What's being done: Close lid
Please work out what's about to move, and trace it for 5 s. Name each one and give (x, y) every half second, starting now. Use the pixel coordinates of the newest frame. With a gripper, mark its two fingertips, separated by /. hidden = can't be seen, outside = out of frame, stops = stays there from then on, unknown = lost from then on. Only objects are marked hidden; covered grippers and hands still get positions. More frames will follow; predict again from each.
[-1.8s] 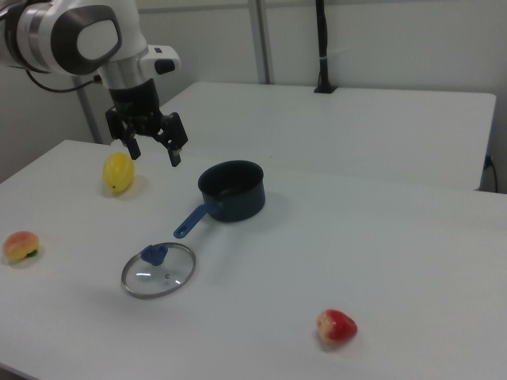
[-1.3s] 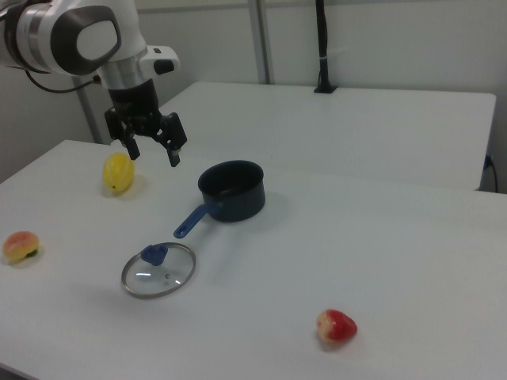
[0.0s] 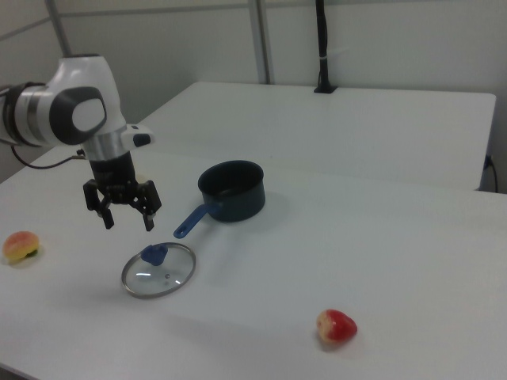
glass lid with blue knob: (158, 269) (158, 269) (158, 269) (158, 269) (158, 269) (153, 268) (144, 265) (134, 219) (140, 182) (170, 162) (191, 157)
gripper: (149, 229)/(112, 227) (156, 242)/(121, 241) (164, 250)/(134, 247) (168, 252)/(139, 252) (168, 256)/(145, 256) (166, 255)/(144, 256) (155, 252)/(132, 254) (139, 212)/(116, 213) (140, 163)/(118, 161) (174, 147)/(154, 144) (204, 152)/(185, 147)

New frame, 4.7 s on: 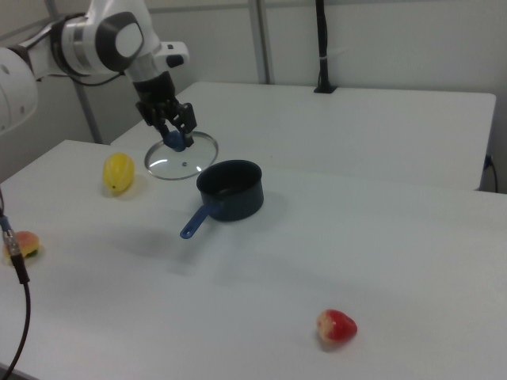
glass lid with blue knob: (181, 155) (196, 158) (211, 160) (223, 163) (224, 166) (225, 169) (225, 169) (225, 170) (224, 173) (224, 176) (224, 179)
gripper: (189, 145)/(169, 141) (210, 154)/(191, 150) (225, 155)/(207, 149) (229, 159)/(212, 152) (228, 162)/(211, 155) (231, 164)/(214, 158) (231, 164)/(215, 159) (230, 164)/(213, 159) (229, 166)/(213, 161) (229, 167)/(213, 163) (232, 169)/(213, 164)

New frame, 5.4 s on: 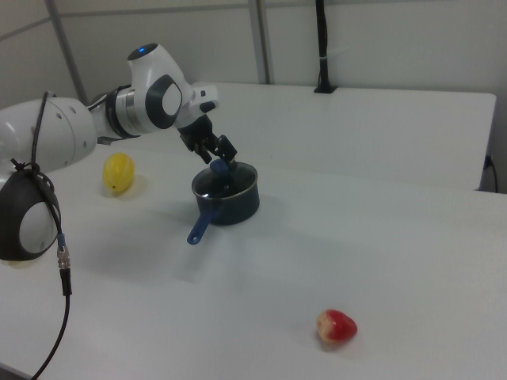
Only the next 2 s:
gripper: (233, 168)/(210, 162) (227, 145)/(203, 139) (185, 139)/(162, 132) (140, 157)/(116, 147) (162, 161)/(128, 153)

